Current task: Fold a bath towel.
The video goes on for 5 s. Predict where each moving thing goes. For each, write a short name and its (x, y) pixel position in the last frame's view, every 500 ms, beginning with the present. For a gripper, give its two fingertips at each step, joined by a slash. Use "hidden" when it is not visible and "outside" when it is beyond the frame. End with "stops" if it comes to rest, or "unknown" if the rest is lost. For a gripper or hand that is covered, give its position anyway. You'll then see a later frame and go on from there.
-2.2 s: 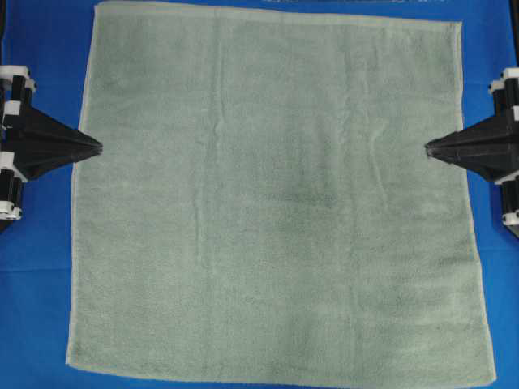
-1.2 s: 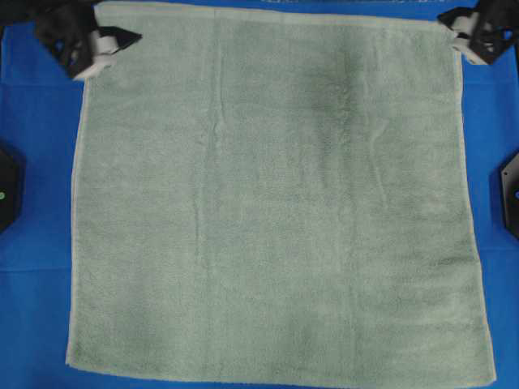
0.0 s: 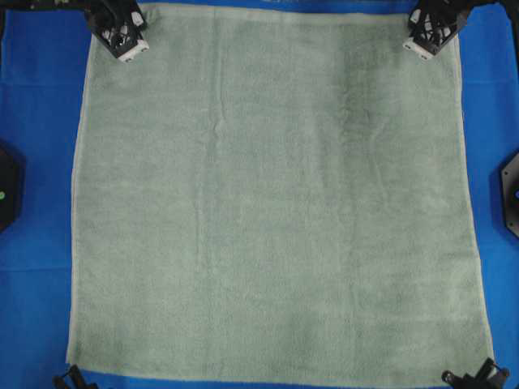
light green bath towel: (277, 197) (277, 212) (277, 226) (276, 242) (274, 258) (271, 275) (270, 282) stops
robot's left gripper: (144, 17)/(147, 24) outside/(146, 1) (132, 31)/(135, 38) (132, 178)/(133, 186) (115, 297)/(114, 306) (103, 375)/(101, 385) (110, 375)/(107, 384) (125, 331)/(113, 384) (130, 216)/(123, 267) (134, 174)/(135, 217) (119, 186)/(121, 200)
robot's right gripper: (414, 26)/(422, 11) outside (434, 29)/(446, 13) (425, 178)/(431, 161) (427, 314)/(427, 294) outside/(436, 381) outside/(433, 375) outside/(444, 336) (439, 243)/(455, 194) (427, 204)/(446, 163) (422, 201)/(433, 179)

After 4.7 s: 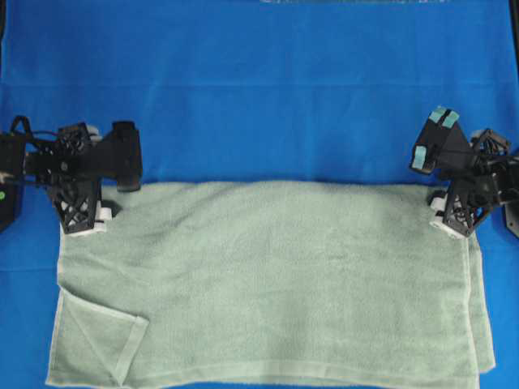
light green bath towel: (269, 284) (269, 284) (265, 265) (256, 170) (280, 199) (326, 193) (359, 226) (318, 214) (284, 203) stops
robot's left gripper: (126, 171)/(129, 212) (117, 188)/(118, 198) (110, 198)/(111, 210) (86, 229)/(84, 245) (161, 348)/(155, 368) outside (211, 359)/(210, 377) (145, 241)/(148, 251) (128, 211)/(139, 243) (117, 187)/(128, 233) (102, 164)/(114, 208)
robot's right gripper: (423, 207)/(443, 167) (423, 198)/(432, 182) (431, 154)/(440, 135) (448, 57)/(463, 33) outside outside (477, 29)/(498, 7) (350, 17)/outside (322, 11)/outside (356, 22)/outside (391, 61)/(423, 20)

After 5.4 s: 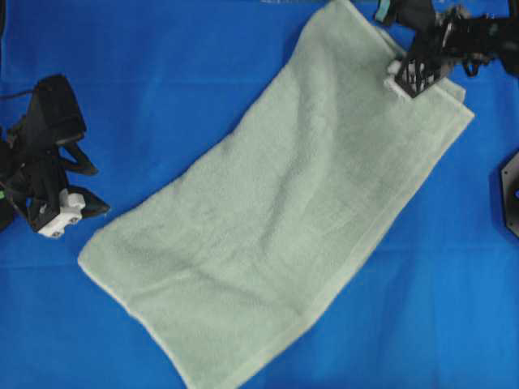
light green bath towel: (283, 203) (285, 202) (289, 200) (272, 210) (250, 229) (246, 232) (246, 232) (246, 232) (246, 232) (246, 232) (264, 213)
robot's left gripper: (105, 166)/(118, 209) (107, 166)/(119, 209) (107, 166)/(120, 210) (109, 166)/(122, 210) (115, 166)/(126, 210) (117, 165)/(126, 211) (131, 185)/(123, 240) (133, 271)/(97, 316) (190, 322)/(150, 358) (201, 325)/(168, 358) (180, 332)/(172, 341)
robot's right gripper: (387, 74)/(416, 39) (398, 67)/(411, 52) (433, 59)/(448, 44) (364, 115)/(377, 98) (267, 223)/(276, 203) (257, 224)/(266, 205) (252, 227)/(274, 178) (300, 195)/(323, 144) (322, 182)/(345, 132) (346, 180)/(369, 131) (378, 170)/(404, 121)

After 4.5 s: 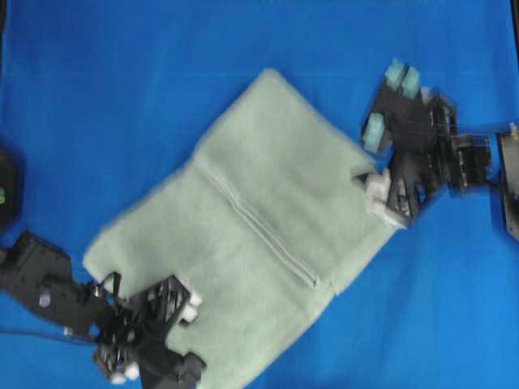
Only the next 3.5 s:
light green bath towel: (246, 232) (264, 214) (281, 196) (293, 184) (296, 183) stops
robot's left gripper: (201, 325)/(168, 358) (181, 333)/(172, 341) (232, 246)/(222, 254) (351, 156)/(339, 162) (366, 167)/(356, 173) (375, 124)/(363, 165) (376, 115)/(368, 171) (278, 107)/(269, 181)
robot's right gripper: (346, 180)/(369, 131) (378, 170)/(403, 121) (419, 155)/(447, 106) (423, 158)/(450, 109) (425, 157)/(452, 107) (422, 158)/(449, 109) (423, 157)/(450, 108) (419, 154)/(443, 102)

